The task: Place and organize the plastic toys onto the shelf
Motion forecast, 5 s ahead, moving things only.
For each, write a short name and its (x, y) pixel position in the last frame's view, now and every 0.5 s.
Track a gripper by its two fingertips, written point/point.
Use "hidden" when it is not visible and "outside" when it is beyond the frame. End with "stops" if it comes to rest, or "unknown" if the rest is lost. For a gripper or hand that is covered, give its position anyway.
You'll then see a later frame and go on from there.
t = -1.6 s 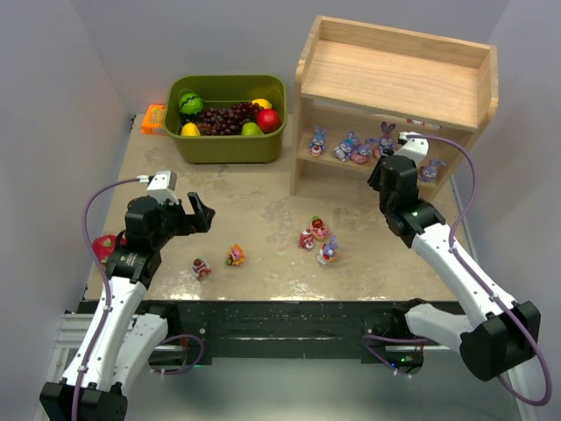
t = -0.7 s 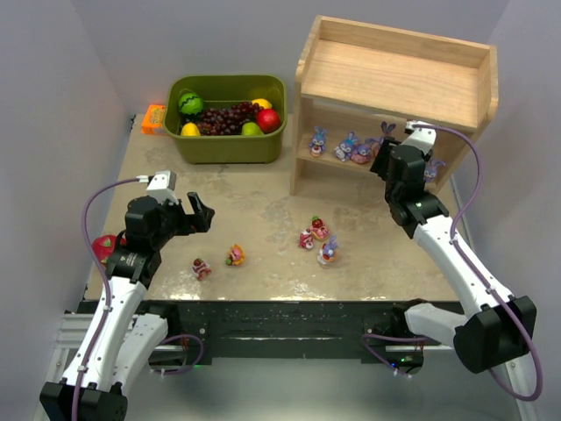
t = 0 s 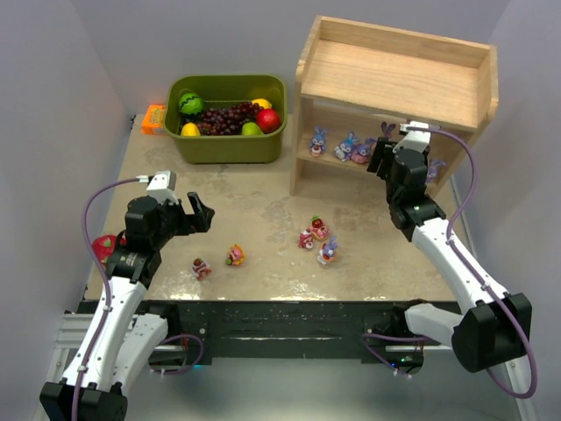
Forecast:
robot's right gripper: (378, 152)/(403, 156) (377, 159)/(401, 163) (375, 156)/(399, 159) (386, 158)/(389, 159) (382, 161)/(398, 164) (375, 151)/(398, 156) (376, 146)/(403, 151) (377, 143)/(402, 147) (379, 146)/(400, 150) (371, 152)/(392, 155) (368, 153)/(389, 157)

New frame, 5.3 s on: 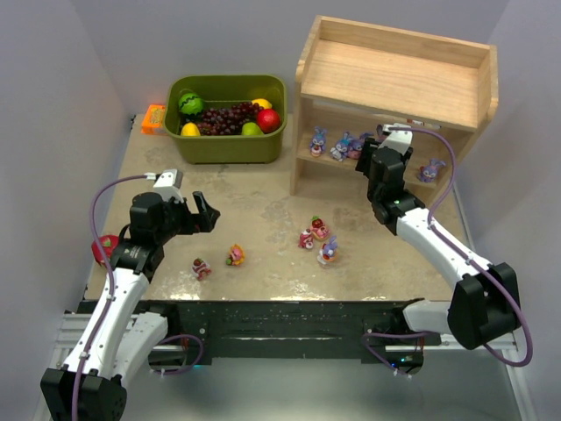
purple bunny in orange cup: (328, 252) (328, 252) (328, 252) (328, 252) (328, 252) (328, 252) (334, 250) (354, 238) (356, 234) stops
robot's left gripper: (190, 212)/(218, 212) (190, 212)/(218, 212) (190, 211)/(217, 211) (188, 211)/(216, 211) (188, 211)/(216, 210) (188, 211)/(216, 211) (199, 212)/(225, 213) stops
robot's right gripper: (368, 153)/(390, 158) (366, 155)/(394, 161) (365, 166)/(396, 170) (353, 186)/(383, 183) (333, 230)/(354, 224) (326, 243)/(337, 241) (335, 239)/(336, 239) (363, 226)/(364, 226) (354, 221)/(366, 231) (348, 219)/(374, 230) (345, 227)/(370, 232)

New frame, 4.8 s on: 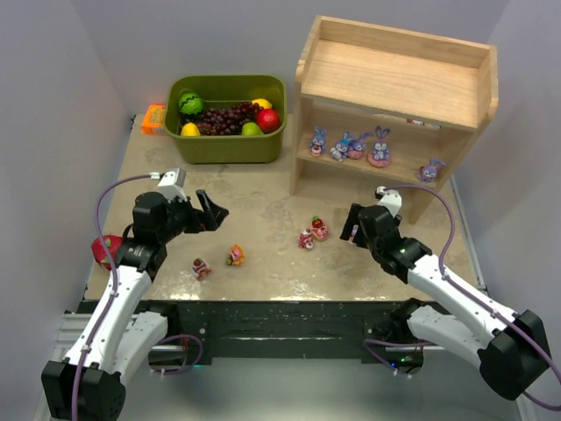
robot's right gripper: (345, 227)/(372, 234) (344, 228)/(366, 232) (347, 233)/(363, 237) (348, 228)/(362, 232) (364, 195)/(379, 203) (397, 169)/(413, 179) (395, 163)/(410, 173) (399, 161)/(414, 172) (399, 161)/(413, 173) (400, 160)/(412, 172) (398, 156)/(414, 172)

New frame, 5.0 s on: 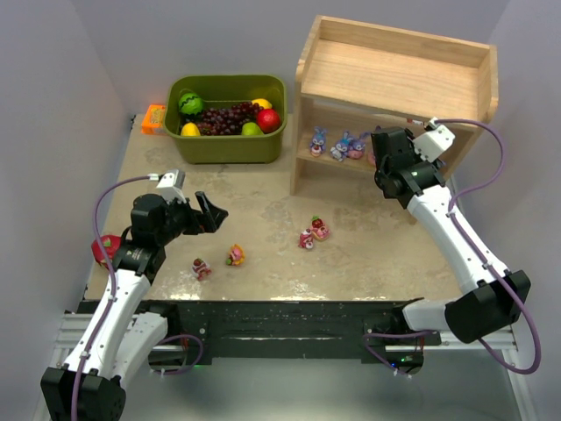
robot's right gripper: (397, 155)/(415, 173) (392, 152)/(413, 171) (403, 176)/(412, 182) (397, 182)/(397, 182) (402, 175)/(402, 175) (404, 171)/(404, 171) (390, 174)/(397, 177) (349, 208)/(368, 209) (305, 252)/(325, 245) (301, 247)/(318, 241) (296, 243)/(311, 237)

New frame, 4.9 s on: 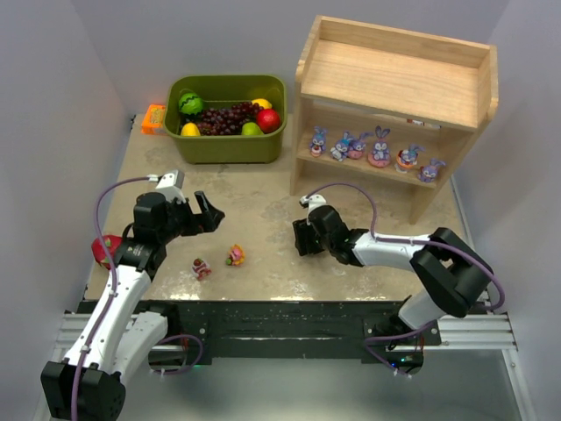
robot's right gripper: (296, 244)/(312, 238) (298, 236)/(307, 232) (307, 201)/(319, 200) (357, 137)/(373, 139) (416, 107)/(432, 113) (444, 100)/(461, 105) (455, 97)/(471, 103) (442, 96)/(479, 108) (451, 92)/(496, 106) (359, 172)/(386, 172) (314, 218)/(338, 213)

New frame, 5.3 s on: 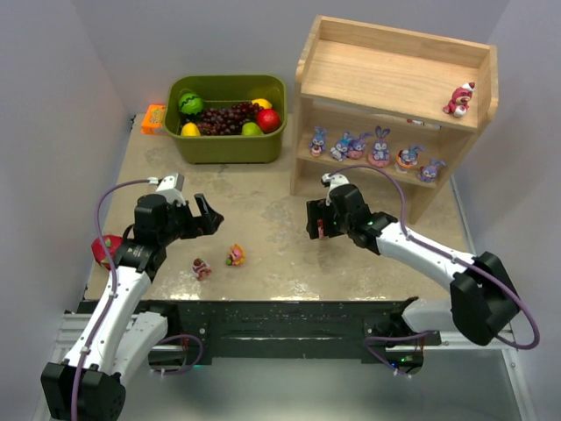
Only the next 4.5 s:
pink strawberry-topped toy: (320, 227) hidden hidden (355, 136) hidden hidden hidden hidden (422, 91) (422, 91)
robot's right gripper: (307, 228)/(332, 222) (309, 233)/(330, 228) (315, 232)/(330, 229) (326, 168)/(344, 163) (391, 98)/(415, 104) (406, 95)/(429, 102) (413, 94)/(435, 102) (408, 90)/(435, 100) (406, 87)/(444, 100) (372, 141)/(401, 140)

